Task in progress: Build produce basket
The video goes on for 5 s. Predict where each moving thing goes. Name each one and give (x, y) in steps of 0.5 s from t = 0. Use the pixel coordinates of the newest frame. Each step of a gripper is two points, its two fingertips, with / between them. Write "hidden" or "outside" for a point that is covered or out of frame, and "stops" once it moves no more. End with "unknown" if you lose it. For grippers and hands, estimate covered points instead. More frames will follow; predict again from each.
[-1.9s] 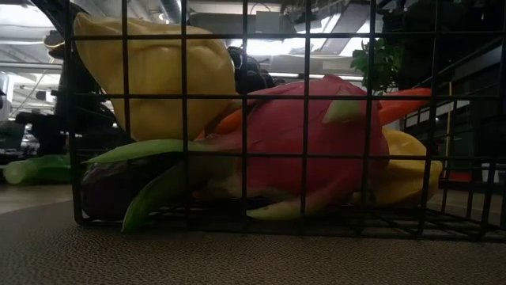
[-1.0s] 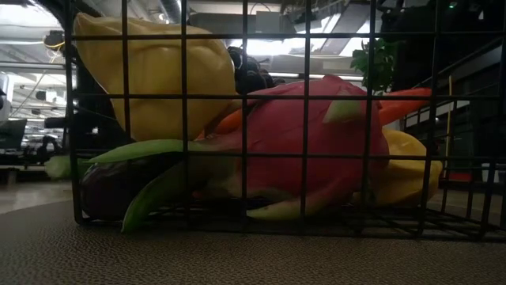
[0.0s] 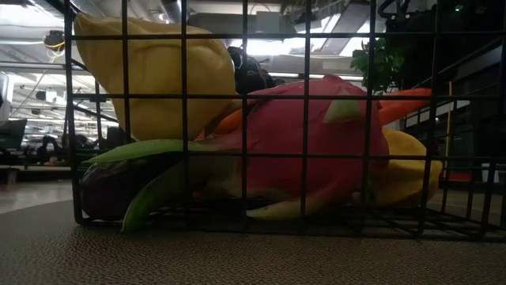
green leafy vegetable: hidden hidden hidden (312, 20) (322, 34) (332, 47) (336, 53) stops
robot's left gripper: outside outside (250, 26)/(250, 13) (247, 50)/(248, 16) (244, 48)/outside outside outside outside outside outside outside
robot's right gripper: (389, 115)/(391, 117) (395, 118)/(397, 120) (407, 123)/(410, 124) (416, 126)/(420, 126) (417, 126)/(420, 127) (417, 126)/(420, 127) (420, 126)/(423, 128) (417, 64)/(410, 75) (428, 28)/(419, 43) outside outside/(421, 14)

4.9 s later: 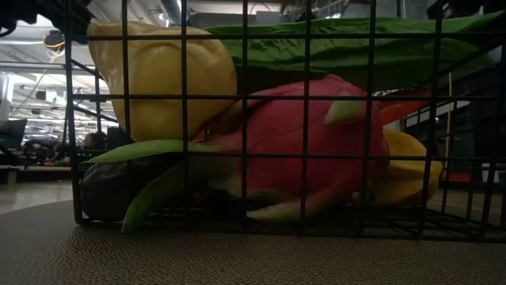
robot's left gripper: outside (109, 10)/outside (113, 24)/outside (114, 38)/(73, 7) (114, 38)/(73, 7) (114, 38)/(73, 7) (115, 48)/(74, 19) (119, 51)/(83, 23) stops
robot's right gripper: outside/(423, 6) outside/(412, 14) (419, 29)/(398, 45) (405, 83)/(389, 94) (392, 92)/(381, 100) (395, 96)/(383, 104) (400, 96)/(387, 103) (396, 91)/(384, 98) stops

